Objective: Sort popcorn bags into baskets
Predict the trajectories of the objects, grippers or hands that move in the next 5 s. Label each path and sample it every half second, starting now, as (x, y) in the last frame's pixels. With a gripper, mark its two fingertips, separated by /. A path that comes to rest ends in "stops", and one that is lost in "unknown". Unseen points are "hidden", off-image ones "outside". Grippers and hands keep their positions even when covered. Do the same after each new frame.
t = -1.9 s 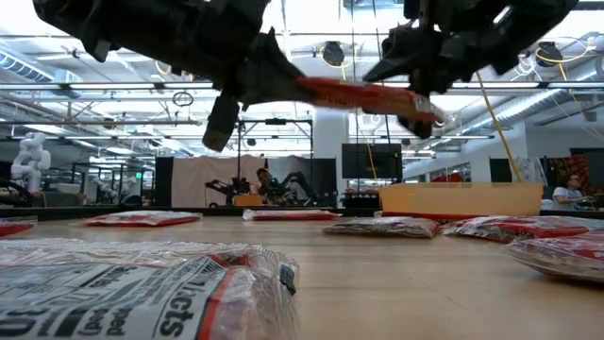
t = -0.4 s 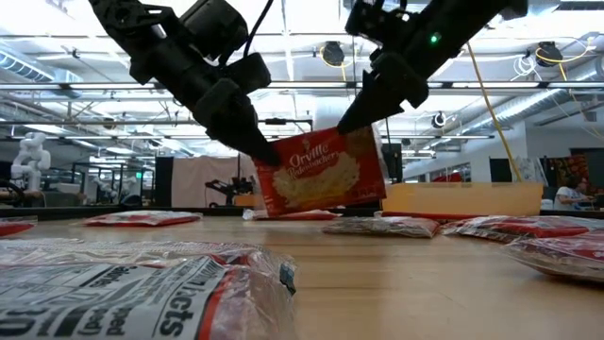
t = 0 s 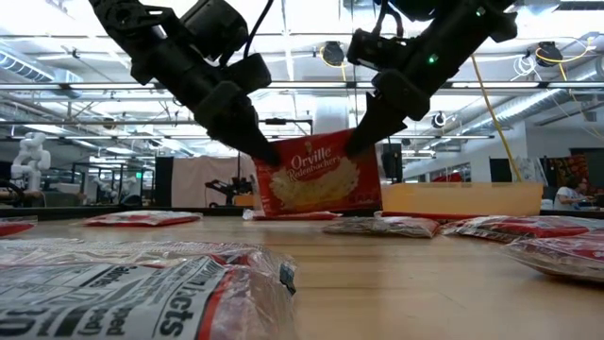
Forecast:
red popcorn bag: (318, 173) (345, 148) (394, 94) (410, 134) (419, 165) (415, 176) (411, 176) (410, 177) (411, 178) (419, 186) (425, 192)
robot's left gripper: (280, 161)/(280, 161) (264, 148)/(275, 149) (269, 141)/(280, 138) (288, 113)/(298, 105) stops
robot's right gripper: (348, 153)/(348, 153) (372, 122)/(372, 122) (414, 79)/(415, 79) (431, 125)/(432, 125) (429, 158)/(431, 159) (427, 174)/(428, 175) (422, 173)/(423, 174) (424, 175)/(425, 175) (430, 170)/(432, 171) (425, 170)/(435, 174) (430, 175)/(443, 179)

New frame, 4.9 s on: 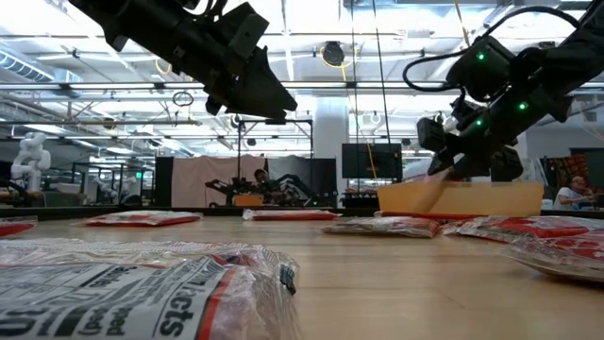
robot's left gripper: (286, 114)/(296, 107) (285, 115)/(295, 107) (282, 123)/(293, 117) (278, 130)/(289, 125) (268, 134)/(280, 133) (253, 185)/(266, 187) (245, 217)/(264, 227) (258, 225)/(260, 226) (269, 177)/(269, 177) (260, 167)/(261, 168) (224, 198)/(235, 198)
robot's right gripper: (429, 174)/(442, 179) (428, 158)/(440, 161) (418, 175)/(423, 178) (444, 193)/(445, 193) (439, 182)/(439, 182) (418, 162)/(418, 162) (419, 155)/(419, 155) (415, 129)/(415, 129) (384, 113)/(384, 113) (347, 135)/(352, 145) (346, 131)/(350, 142)

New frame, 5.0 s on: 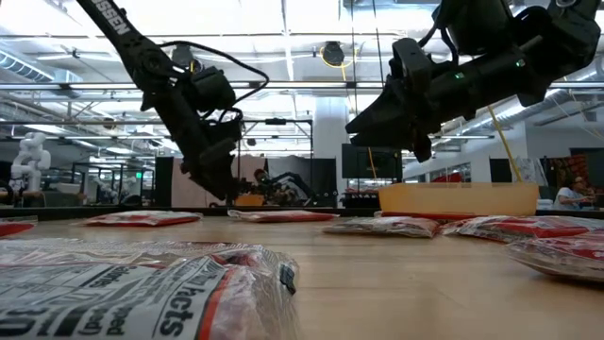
red popcorn bag: (284, 216) (284, 216) (292, 207) (300, 185) (305, 172) (304, 172) (313, 176) (325, 157) (313, 94) (301, 31) (298, 24)
robot's left gripper: (224, 198)/(235, 198) (232, 214)/(235, 219) (246, 214)/(246, 215) (267, 144)/(267, 144) (274, 125)/(274, 125) (274, 123)/(274, 123) (269, 118)/(267, 126) (228, 149)/(235, 158) (246, 147)/(253, 143) (262, 102)/(270, 81) (273, 30)/outside
robot's right gripper: (346, 131)/(350, 142) (346, 131)/(350, 141) (346, 131)/(350, 142) (321, 117)/(327, 122) (332, 121)/(330, 132) (328, 176)/(324, 182) (328, 159)/(327, 159) (354, 150)/(354, 151) (346, 105)/(347, 105) (323, 30)/(324, 31) (322, 9)/(323, 11)

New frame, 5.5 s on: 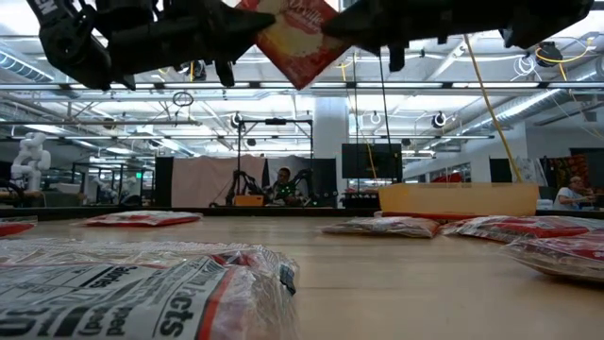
red popcorn bag: (298, 31) (291, 31) (298, 36) (373, 66) (422, 120) (451, 150) (466, 169) (464, 176) (466, 179) (477, 184) (487, 193)
robot's left gripper: (274, 21)/(274, 17) (273, 20)/(272, 17) (276, 30)/(274, 18) (273, 89)/(281, 68) (274, 102)/(278, 86) (275, 96)/(277, 81) (275, 96)/(277, 81) (274, 103)/(276, 89) stops
robot's right gripper: (322, 25)/(323, 29) (323, 41)/(328, 50) (330, 48)/(331, 49) (405, 64)/(406, 64) (453, 116)/(453, 116) (470, 141)/(471, 141) (488, 161)/(488, 161) (482, 171)/(484, 171) (490, 174)/(492, 174) (498, 173)/(500, 173) (493, 171)/(505, 171)

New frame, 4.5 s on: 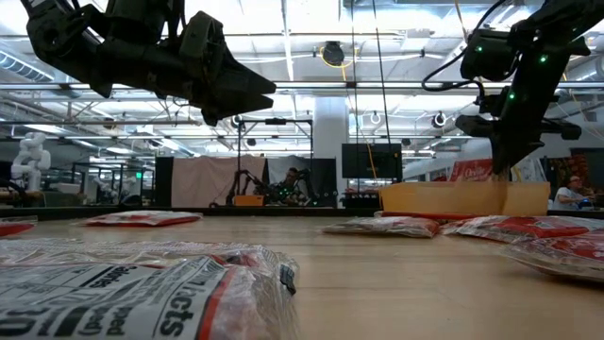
red popcorn bag: (477, 184) (487, 193) hidden hidden hidden hidden hidden hidden hidden hidden hidden
robot's left gripper: (274, 102)/(276, 89) (273, 103)/(276, 88) (270, 116)/(272, 105) (221, 184)/(229, 182) (173, 205)/(184, 208) (141, 195)/(143, 203) (134, 194)/(130, 218) (155, 228)/(156, 241) (159, 228)/(159, 229) (132, 213)/(137, 226) (105, 215)/(124, 231)
robot's right gripper: (498, 173)/(500, 173) (493, 171)/(505, 171) (426, 126)/(436, 131) (387, 93)/(388, 102) (379, 123)/(378, 129) (374, 115)/(373, 122) (370, 106)/(368, 112) (376, 116)/(375, 121) stops

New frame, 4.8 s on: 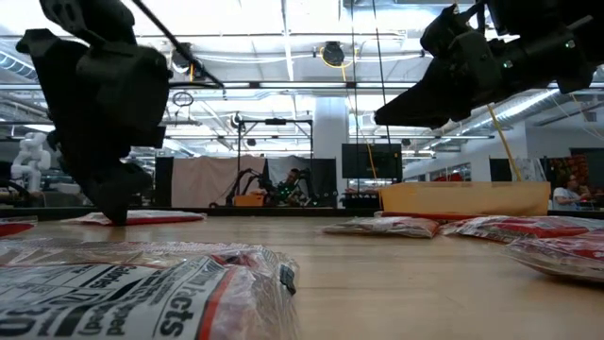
red popcorn bag: (136, 217) (160, 204) (184, 190) (204, 179) (207, 175) (212, 172) (236, 165) (263, 166) (272, 123) (276, 69) (280, 14)
robot's left gripper: (104, 202)/(120, 222) (115, 226)/(119, 231) (149, 199)/(150, 199) (177, 134)/(177, 134) (180, 129)/(180, 129) (186, 125)/(186, 125) (208, 107)/(209, 106) (263, 134)/(267, 131) (251, 142)/(251, 141) (264, 75)/(265, 73) (271, 14)/(271, 11)
robot's right gripper: (376, 117)/(375, 122) (374, 116)/(374, 121) (366, 92)/(366, 101) (295, 116)/(302, 117) (236, 126)/(251, 126) (223, 155)/(228, 154) (242, 152)/(242, 152) (280, 145)/(280, 145) (299, 128)/(302, 128) (333, 101)/(342, 110) (328, 27)/(331, 49)

